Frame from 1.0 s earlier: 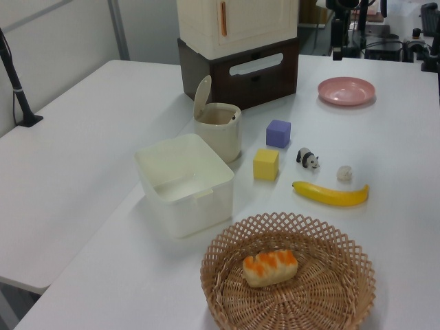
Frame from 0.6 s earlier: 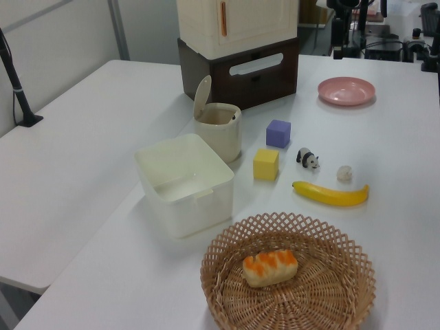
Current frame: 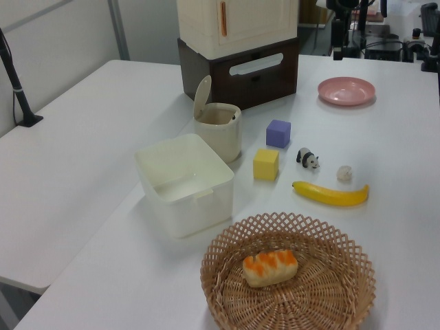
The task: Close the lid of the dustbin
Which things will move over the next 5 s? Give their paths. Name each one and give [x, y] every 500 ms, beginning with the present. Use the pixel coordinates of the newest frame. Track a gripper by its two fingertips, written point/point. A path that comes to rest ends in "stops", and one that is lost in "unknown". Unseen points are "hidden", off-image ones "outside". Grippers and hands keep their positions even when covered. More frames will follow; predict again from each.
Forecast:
gripper: [345, 46]/[339, 60] [344, 48]/[339, 61] [342, 58]/[341, 60] [341, 59]/[341, 59] [329, 57]/[329, 58] [304, 52]/[304, 52] [272, 51]/[272, 51] [245, 61]/[245, 61] [223, 59]/[223, 60] [204, 62]/[204, 62] [192, 80]/[192, 80]

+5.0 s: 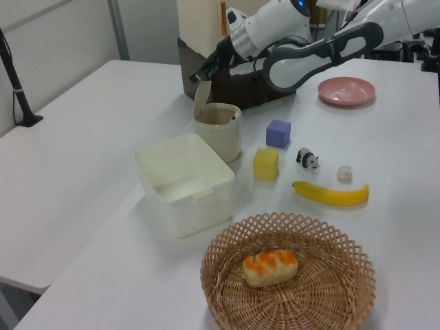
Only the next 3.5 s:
cream dustbin lid: [202, 97] [205, 99] [212, 106] [216, 112] stops
gripper: [192, 79]/[192, 80] [202, 81]/[202, 81] [219, 98]/[219, 98] [226, 113]/[226, 113] [226, 111]/[226, 111] [253, 82]/[253, 82] [306, 60]/[306, 60] [327, 51]/[327, 52]

